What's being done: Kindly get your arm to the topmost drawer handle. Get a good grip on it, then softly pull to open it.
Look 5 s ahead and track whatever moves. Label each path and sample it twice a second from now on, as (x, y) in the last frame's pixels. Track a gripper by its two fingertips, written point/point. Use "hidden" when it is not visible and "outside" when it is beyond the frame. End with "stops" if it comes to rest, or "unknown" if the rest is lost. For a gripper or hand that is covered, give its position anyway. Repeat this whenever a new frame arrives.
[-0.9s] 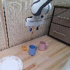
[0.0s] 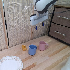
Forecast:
brown fabric drawer with pale handle: (62, 17) (62, 17) (62, 17) (62, 17) (62, 17) (62, 17) (62, 17) (62, 17) (62, 17) (62, 17) (61, 18)
gripper: (42, 26)/(36, 28) (45, 24)/(40, 27) (47, 21)/(42, 26) (50, 19)/(46, 25) (54, 18)/(50, 24) (58, 17)/(55, 23) (64, 16)/(61, 22) (69, 12)/(65, 19) (69, 13)/(66, 19) (68, 17)/(67, 19) (65, 18)/(64, 19)

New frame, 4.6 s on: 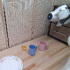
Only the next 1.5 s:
brown fabric drawer with pale handle: (62, 17) (61, 18) (60, 19) (58, 21)
gripper: (68, 17)/(67, 19) (63, 19)/(63, 20) (60, 20)/(60, 21) (57, 21)/(57, 22)

